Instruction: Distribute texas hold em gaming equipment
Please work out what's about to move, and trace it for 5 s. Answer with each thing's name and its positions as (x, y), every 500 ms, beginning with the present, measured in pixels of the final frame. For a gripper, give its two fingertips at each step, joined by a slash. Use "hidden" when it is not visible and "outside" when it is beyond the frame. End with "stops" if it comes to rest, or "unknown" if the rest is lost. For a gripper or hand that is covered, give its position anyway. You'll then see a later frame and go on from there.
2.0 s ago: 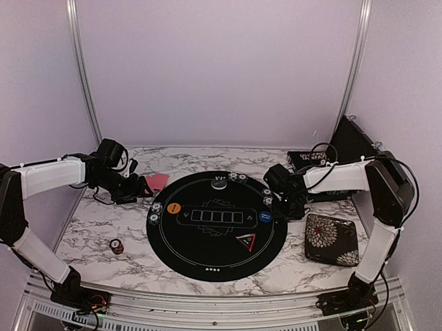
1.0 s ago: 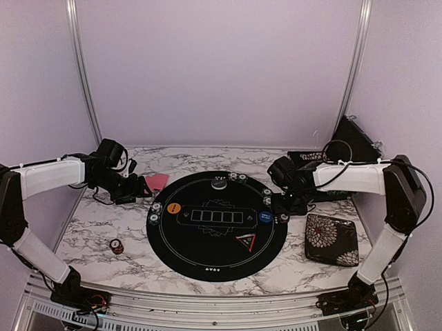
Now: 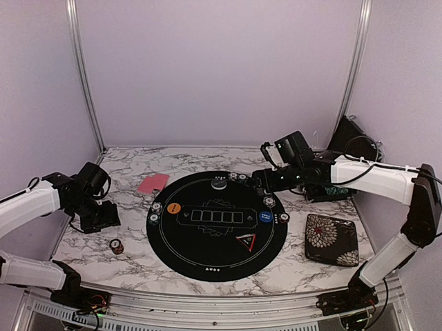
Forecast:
left gripper: (104, 228)/(120, 224) (105, 235)/(122, 231) (107, 242)/(124, 238) (108, 248)/(125, 244) stops

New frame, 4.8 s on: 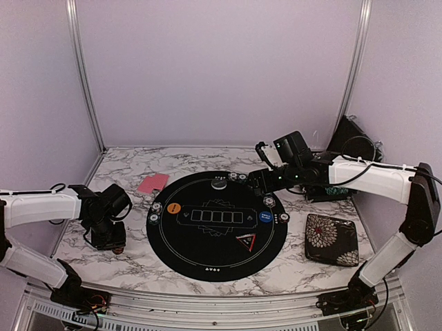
red and black poker chip stack: (115, 244) (115, 244) (115, 244) (115, 243) (117, 240) (125, 235) (139, 230) (150, 229) (153, 231) stops
left gripper: (111, 248)/(125, 244) (111, 247)/(124, 244) (110, 247)/(124, 243) (110, 246)/(124, 243) (111, 242)/(126, 239) (119, 236)/(134, 233) (132, 231)/(146, 228) (144, 231)/(158, 228) (147, 233)/(161, 229) stops

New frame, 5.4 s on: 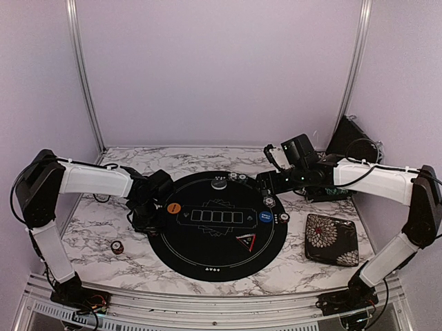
red and black poker chip stack: (117, 248) (117, 248) (117, 248) (117, 248) (117, 248) (117, 248) (117, 248) (118, 248) (122, 244) (135, 233) (160, 221)
left gripper: (146, 233)/(162, 230) (141, 231)/(160, 227) (136, 229)/(158, 225) (118, 240)/(141, 234) (109, 246)/(132, 240) (108, 249)/(130, 243) (110, 251)/(128, 246) (112, 251)/(127, 246) (115, 247)/(130, 243) (128, 235)/(143, 231) (154, 222)/(167, 219)

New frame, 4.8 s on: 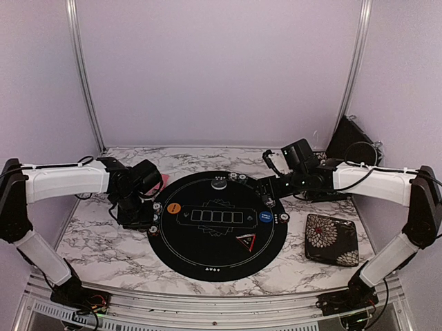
red and black poker chip stack: (142, 227) (181, 214) (203, 212) (204, 212) (204, 212) (204, 212) (204, 212) (204, 212) (204, 212) (203, 212) (197, 210)
left gripper: (135, 228)/(150, 225) (175, 215)/(188, 212) (197, 213)/(210, 212) (197, 214)/(211, 213) (176, 196)/(192, 195) (154, 178)/(173, 176) (151, 177)/(166, 174) (152, 179)/(163, 176) stops
right gripper: (265, 202)/(258, 192) (269, 205)/(261, 196) (272, 208)/(264, 198) (272, 208)/(264, 198) (250, 207)/(241, 197) (227, 206)/(218, 196) (210, 213)/(202, 203) (206, 218)/(198, 209) (205, 217)/(198, 210) (204, 217)/(197, 210) (199, 214)/(192, 207)

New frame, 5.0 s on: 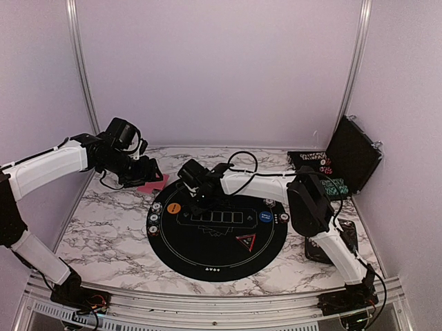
red and black poker chip stack: (197, 210) hidden hidden hidden hidden hidden hidden hidden hidden hidden (221, 172)
right gripper: (199, 214)/(192, 208) (198, 203)/(191, 197) (198, 195)/(191, 188) (208, 187)/(200, 181) (217, 182)/(208, 176) (223, 177)/(215, 172) (224, 177)/(215, 172) (224, 177)/(215, 172) (224, 177)/(214, 172) (224, 177)/(212, 171) (222, 169)/(212, 162)

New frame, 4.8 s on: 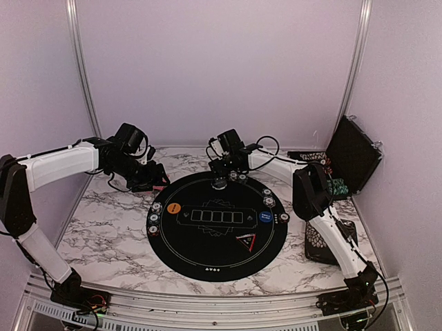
left gripper: (160, 186)/(170, 184) (160, 186)/(170, 183) (159, 187)/(169, 184) (152, 193)/(162, 190) (143, 182)/(160, 179) (144, 175)/(165, 176) (149, 170)/(171, 173) (151, 170)/(173, 174) (152, 171)/(174, 175) stops
right gripper: (222, 174)/(211, 169) (220, 157)/(213, 149) (221, 173)/(213, 165) (235, 182)/(228, 174) (248, 185)/(237, 176) (251, 188)/(241, 179) (250, 186)/(240, 177) (248, 184)/(238, 176) stops

